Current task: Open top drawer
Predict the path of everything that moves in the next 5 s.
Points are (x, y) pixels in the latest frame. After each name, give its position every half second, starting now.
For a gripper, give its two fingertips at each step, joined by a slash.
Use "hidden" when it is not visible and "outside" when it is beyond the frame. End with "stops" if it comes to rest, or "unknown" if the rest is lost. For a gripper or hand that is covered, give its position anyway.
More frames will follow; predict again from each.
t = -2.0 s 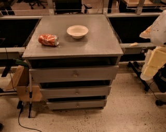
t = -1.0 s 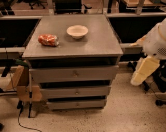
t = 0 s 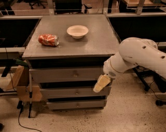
gray top drawer: (74, 72) (74, 72) (74, 72) (74, 72) (74, 72) (74, 72) (74, 72) (74, 72) (74, 74) (74, 75) (74, 76)
robot gripper with yellow fingers: (105, 63)/(96, 91) (103, 63)/(95, 91) (97, 64)/(91, 91) (90, 64)/(86, 91) (86, 63)/(81, 88) (81, 62)/(77, 86) (80, 63)/(76, 82) (82, 69)/(80, 77) (84, 71)/(83, 76) (85, 72)/(84, 79) (87, 72)/(86, 83)

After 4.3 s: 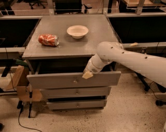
gray top drawer: (74, 75) (74, 76) (74, 76) (74, 77) (74, 77) (74, 77) (74, 77) (74, 77) (74, 79) stops
robot gripper with yellow fingers: (85, 72)/(84, 77) (86, 72)/(85, 81) (88, 72)/(87, 86) (89, 70)/(88, 90) (91, 66)/(88, 92) (90, 68)/(87, 94) (92, 72)/(89, 95) (94, 74)/(92, 91) (94, 78)/(93, 89) (95, 80)/(94, 88) (95, 80)/(94, 88)

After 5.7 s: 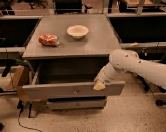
gray top drawer: (74, 80) (74, 80) (74, 80) (74, 81) (74, 81) (74, 85) (74, 86) stops
robot gripper with yellow fingers: (95, 80)/(94, 88) (96, 79)/(97, 98) (97, 78)/(98, 102) (97, 80)/(99, 100) (99, 83)/(99, 95) (100, 90)/(101, 98) (100, 93)/(101, 99) (101, 93)/(102, 100) (101, 93)/(104, 105) (103, 84)/(107, 112) (106, 85)/(110, 118)

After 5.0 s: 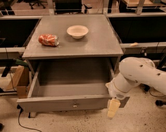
gray top drawer: (74, 86) (74, 87) (74, 88) (74, 90) (74, 92) stops
robot gripper with yellow fingers: (106, 85)/(110, 118) (106, 90)/(109, 115) (107, 96)/(108, 112) (107, 102)/(108, 111) (108, 106)/(108, 113) (108, 107)/(109, 115) (108, 107)/(109, 115) (111, 100)/(114, 127) (112, 95)/(117, 131) (114, 99)/(120, 131) (115, 105)/(122, 131)

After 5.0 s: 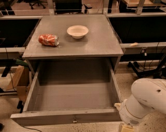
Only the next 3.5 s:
gray top drawer: (74, 93) (73, 94) (73, 96) (73, 97) stops
robot gripper with yellow fingers: (115, 105)/(122, 131) (115, 107)/(118, 129) (116, 110)/(118, 126) (117, 114)/(118, 126) (117, 116)/(120, 128) (118, 116)/(120, 129) (118, 117)/(122, 131) (120, 106)/(127, 131)

